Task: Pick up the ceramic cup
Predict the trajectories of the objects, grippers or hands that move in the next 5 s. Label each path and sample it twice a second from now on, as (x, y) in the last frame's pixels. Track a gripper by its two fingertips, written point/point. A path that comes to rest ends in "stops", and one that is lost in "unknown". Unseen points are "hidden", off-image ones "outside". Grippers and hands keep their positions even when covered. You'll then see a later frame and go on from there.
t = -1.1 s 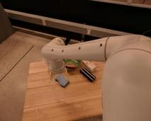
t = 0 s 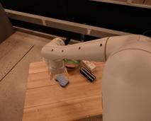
robot's right gripper: (53, 79)/(67, 78) (53, 79)/(67, 78) (53, 79)/(67, 78) (52, 68)/(66, 66) (51, 57)/(64, 53) (52, 55)/(66, 51) (45, 52)/(57, 47) (44, 55)/(55, 50) (47, 57)/(57, 52) (48, 60)/(58, 57) (53, 60)/(56, 59)

